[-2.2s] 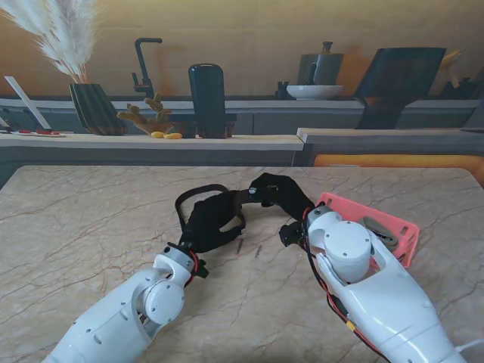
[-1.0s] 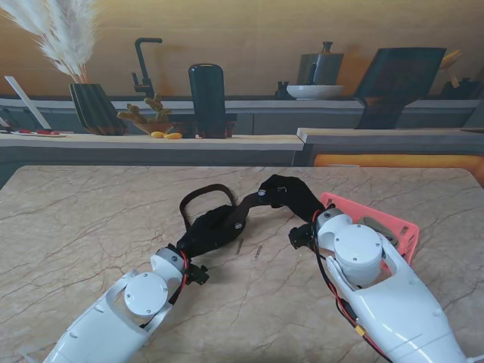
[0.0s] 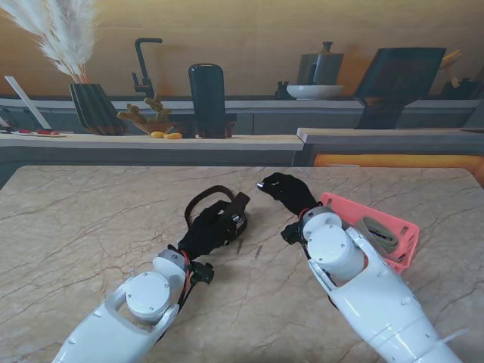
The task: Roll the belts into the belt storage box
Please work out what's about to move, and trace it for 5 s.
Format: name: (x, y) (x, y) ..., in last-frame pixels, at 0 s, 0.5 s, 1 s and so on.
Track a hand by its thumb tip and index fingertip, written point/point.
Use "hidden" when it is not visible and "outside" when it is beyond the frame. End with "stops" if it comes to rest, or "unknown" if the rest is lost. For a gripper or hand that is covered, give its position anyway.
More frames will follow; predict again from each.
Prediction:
left hand: (238, 218)/(232, 205) (239, 219)/(233, 204) (239, 213)/(232, 203) (238, 208)/(231, 202) (241, 213)/(232, 203) (243, 220)/(234, 203) (241, 221)/(231, 206) (232, 216)/(226, 211) (223, 229)/(231, 212) (224, 225)/(231, 210) (235, 221)/(231, 207)
right hand: (259, 185)/(263, 181) (246, 193)/(255, 191) (238, 201)/(246, 197) (238, 208)/(242, 200) (241, 205)/(245, 197) (238, 203)/(243, 195) (234, 206)/(236, 197) (235, 215)/(235, 199) (237, 229)/(234, 205) (237, 228)/(233, 206) (245, 222)/(241, 202)

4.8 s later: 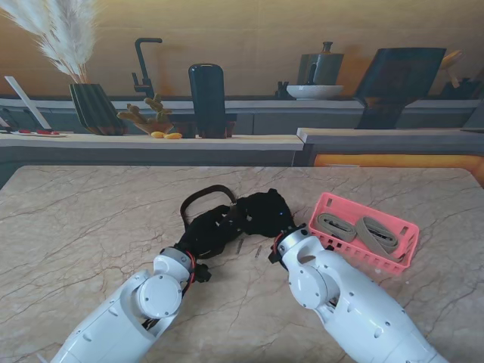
dark brown belt: (214, 215) (217, 214) (219, 214) (220, 215) (221, 216) (224, 220) (225, 222) (225, 223) (226, 223) stops
left hand: (233, 220)/(229, 207) (238, 222)/(233, 206) (236, 221)/(233, 210) (236, 231)/(234, 203) (239, 237)/(237, 199) (243, 236)/(239, 214) (243, 229)/(237, 213) (241, 223)/(241, 217) (239, 216)/(244, 222) (242, 216)/(248, 223) (244, 213)/(249, 216)
right hand: (244, 225)/(237, 203) (249, 217)/(250, 200) (251, 209)/(256, 198) (246, 212)/(251, 201) (241, 219)/(245, 205) (245, 210)/(248, 200) (249, 204)/(251, 197) (249, 209)/(244, 194) (249, 213)/(236, 192) (250, 212)/(235, 194) (252, 206)/(241, 195)

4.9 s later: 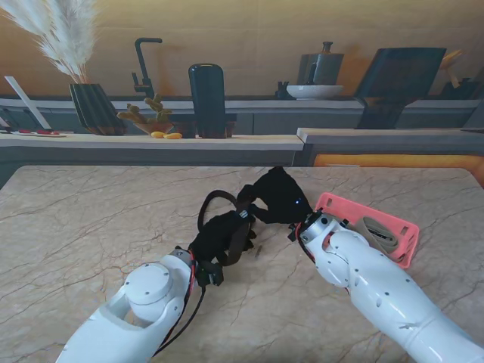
dark brown belt: (229, 225) (231, 219) (232, 210) (230, 211) (230, 213) (229, 213) (229, 213) stops
left hand: (245, 214)/(250, 222) (237, 206)/(242, 193) (238, 215)/(239, 190) (249, 212)/(237, 180) (251, 204)/(233, 173) (248, 199)/(235, 175) (245, 198)/(239, 185) (247, 202)/(241, 191) (249, 211)/(247, 189) (246, 219)/(252, 185) (245, 223)/(253, 189)
right hand: (251, 208)/(240, 197) (255, 197)/(249, 186) (262, 185)/(259, 175) (253, 190)/(251, 180) (247, 206)/(243, 190) (237, 218)/(241, 198) (231, 223)/(240, 204) (247, 224)/(255, 210) (257, 220)/(266, 210) (243, 214)/(253, 207) (237, 216)/(248, 207)

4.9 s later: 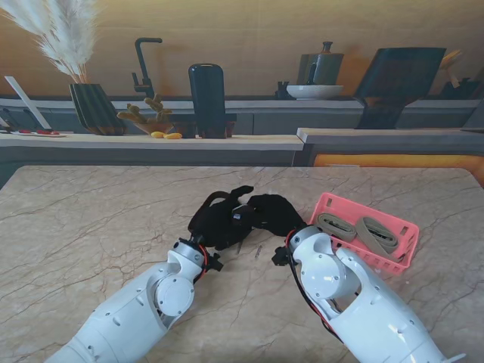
left hand: (245, 223)/(253, 188) (246, 224)/(253, 191) (251, 225)/(252, 185) (252, 226)/(246, 197) (251, 227)/(244, 204) (252, 226)/(246, 203) (252, 223)/(248, 192) (251, 222)/(248, 178) (250, 227)/(248, 181) (249, 232)/(252, 185) (252, 231)/(256, 183)
right hand: (236, 216)/(247, 206) (239, 216)/(249, 207) (251, 210)/(257, 207) (254, 207)/(258, 207) (250, 212)/(255, 208) (248, 213)/(253, 207) (252, 209)/(253, 203) (256, 204)/(253, 198) (248, 208)/(248, 201) (247, 209)/(246, 202) (244, 210)/(242, 204)

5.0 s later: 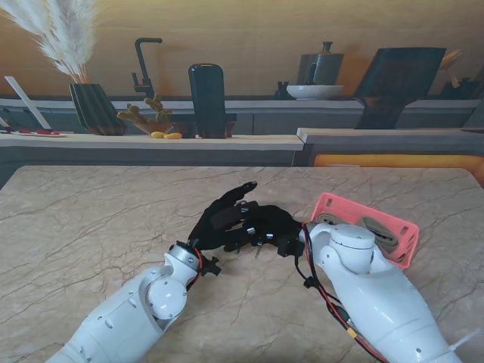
dark brown belt: (234, 221) (234, 222) (237, 217) (241, 219) (243, 220) (244, 221) (244, 220) (246, 217) (238, 215) (231, 214) (228, 218)
left hand: (252, 231)/(256, 183) (252, 216)/(253, 196) (249, 206)/(248, 194) (246, 215)/(246, 201) (239, 220)/(245, 203) (239, 220)/(244, 202) (244, 220)/(247, 195) (244, 221)/(244, 190) (251, 224)/(249, 184) (257, 226)/(254, 178) (249, 216)/(249, 191)
right hand: (244, 210)/(242, 204) (237, 210)/(239, 214) (252, 219)/(256, 216) (247, 223)/(256, 213) (229, 215)/(247, 207) (230, 214)/(244, 206) (241, 211)/(249, 209) (262, 205)/(266, 204) (253, 203)/(253, 206) (243, 202)/(241, 207) (233, 204)/(236, 209)

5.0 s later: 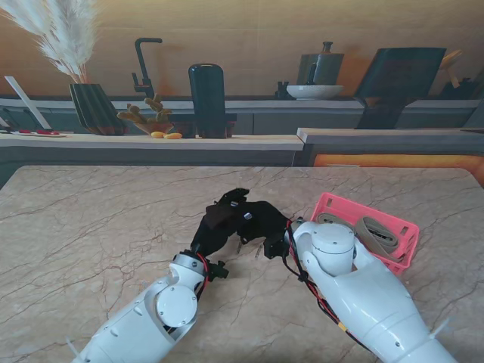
dark brown belt: (228, 218) (230, 210) (237, 210) (245, 216) (245, 216) (248, 213) (253, 212) (251, 213) (247, 213) (241, 215) (236, 217)
left hand: (249, 216)/(249, 191) (244, 202)/(247, 188) (247, 209)/(244, 197) (242, 220)/(240, 200) (241, 221)/(239, 200) (247, 222)/(243, 196) (247, 220)/(245, 188) (251, 221)/(249, 185) (256, 225)/(254, 181) (254, 221)/(253, 189) (252, 217)/(252, 197)
right hand: (233, 204)/(236, 209) (253, 222)/(253, 216) (259, 236)/(260, 222) (244, 219)/(259, 207) (238, 216)/(252, 205) (248, 209)/(257, 202) (265, 201)/(269, 198) (269, 197)/(270, 197) (264, 197)/(265, 199) (254, 204)/(256, 205) (245, 211)/(248, 211)

